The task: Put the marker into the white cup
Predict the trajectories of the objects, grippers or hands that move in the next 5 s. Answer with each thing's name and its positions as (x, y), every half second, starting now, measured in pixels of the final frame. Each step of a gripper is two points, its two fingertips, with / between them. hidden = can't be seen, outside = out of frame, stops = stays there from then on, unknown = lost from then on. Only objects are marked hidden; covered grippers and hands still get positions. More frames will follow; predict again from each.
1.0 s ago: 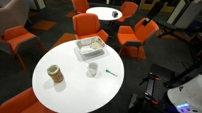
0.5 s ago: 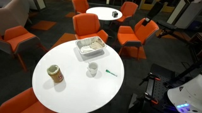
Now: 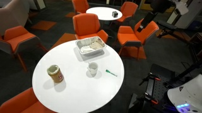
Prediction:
green marker: (111, 73) (111, 73) (111, 73) (111, 73) (111, 73) (111, 73) (111, 73) (111, 70) (116, 64) (107, 68) (99, 66)
gripper: (142, 28)/(138, 31) (131, 49)/(127, 54) (123, 61)/(120, 68) (117, 67)/(114, 74) (115, 69)/(112, 75) (115, 71)/(112, 76) (113, 72)/(112, 74) (112, 70)/(111, 71) (117, 64)/(117, 65) (109, 68)/(108, 69) (98, 67)/(97, 67)

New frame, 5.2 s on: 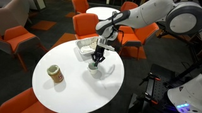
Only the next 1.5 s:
gripper: (96, 67)/(95, 66) (94, 68)/(92, 68) (96, 67)/(91, 65) (95, 58)/(86, 58)

